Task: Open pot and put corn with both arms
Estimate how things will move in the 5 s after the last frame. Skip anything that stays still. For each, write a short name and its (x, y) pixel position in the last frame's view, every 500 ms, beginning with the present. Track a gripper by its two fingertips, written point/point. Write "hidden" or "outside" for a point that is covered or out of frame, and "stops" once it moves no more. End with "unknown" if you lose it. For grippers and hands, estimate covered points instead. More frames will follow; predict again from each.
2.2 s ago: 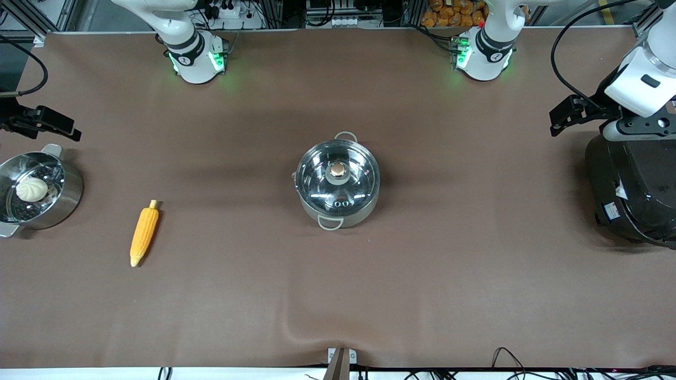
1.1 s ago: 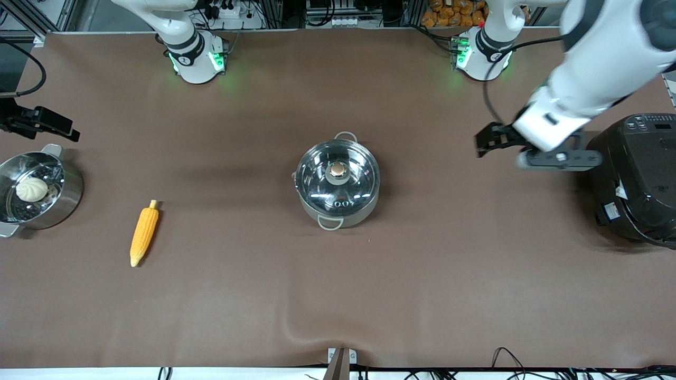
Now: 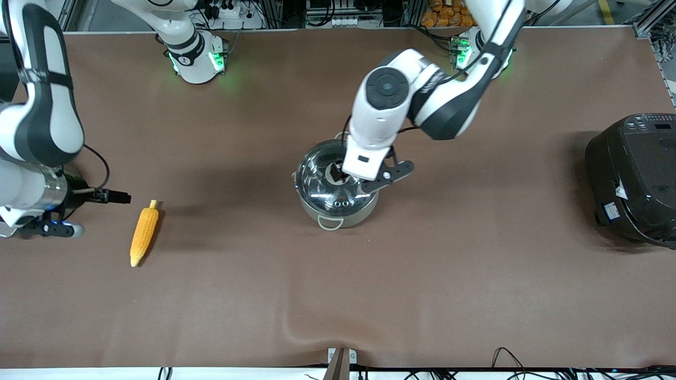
yellow corn cob: (144, 233) (144, 233) (144, 233) (144, 233) (143, 233) (143, 233) (142, 233) (140, 232) (136, 230) (160, 222) (190, 213)
glass pot lid with knob: (337, 176) (337, 176) (337, 176) (337, 176) (349, 177) (407, 178) (466, 180) (482, 184) (470, 190) (470, 194) (470, 196)
robot's left gripper: (342, 179)/(372, 165) (329, 178)/(357, 164) (327, 176)/(352, 163) (330, 174)/(345, 167) (329, 173)/(344, 166) (379, 157)/(397, 148) (468, 169)/(487, 163) (477, 189)/(494, 184) (466, 187)/(480, 183) (465, 192)/(479, 188) (467, 194)/(481, 190)
robot's right gripper: (96, 196)/(127, 199) (103, 211)/(132, 215) (110, 217)/(138, 222) (121, 224)/(147, 228) (127, 222)/(153, 226) (130, 224)/(154, 229) (138, 227)/(150, 229) (139, 228)/(149, 230) (135, 224)/(146, 225) (149, 216)/(160, 217) (188, 207)/(200, 208)

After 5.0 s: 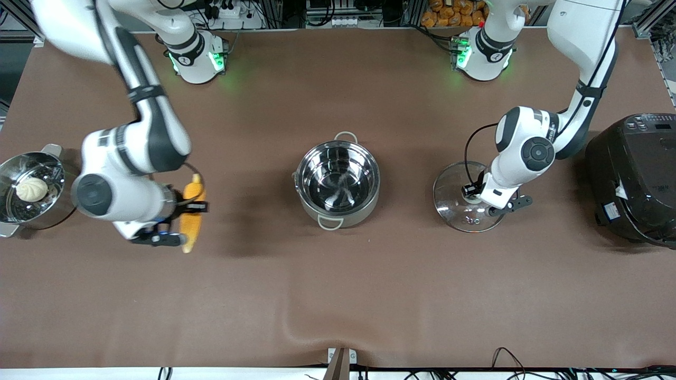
yellow corn cob: (191, 213) (239, 204) (280, 196) (310, 189) (328, 182) (336, 177) (339, 176) (338, 177) stops
robot's left gripper: (467, 195)/(481, 190) (478, 198)/(506, 189) (513, 183)/(548, 171) (526, 174)/(563, 160) (532, 173)/(570, 159) (531, 163)/(570, 150) (527, 150)/(568, 138) (533, 150)/(575, 139) (548, 140)/(592, 132) (564, 140)/(609, 134) (565, 141)/(610, 134)
robot's right gripper: (191, 207)/(203, 208) (238, 198)/(251, 198) (273, 191)/(285, 191) (303, 185)/(315, 184) (320, 176)/(332, 174) (324, 173)/(336, 171) (327, 171)/(339, 169) (330, 170)/(342, 168) (320, 174)/(347, 169) (304, 176)/(334, 173) (242, 189)/(277, 186)

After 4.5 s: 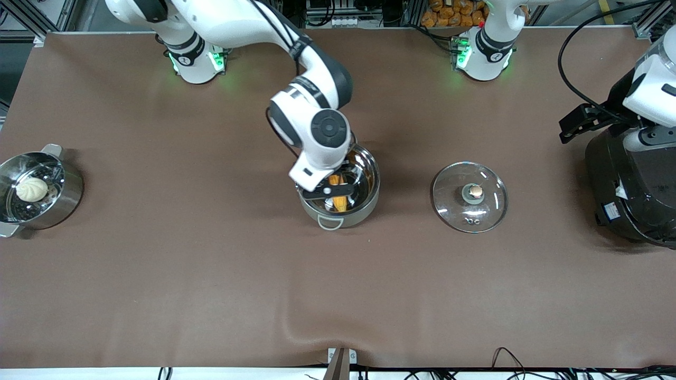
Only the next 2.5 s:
robot's right gripper: (305, 176)/(335, 173) (244, 188)/(279, 186) (165, 205)/(199, 203) (132, 201)/(165, 200) (85, 164)/(123, 161) (55, 145)/(96, 142)

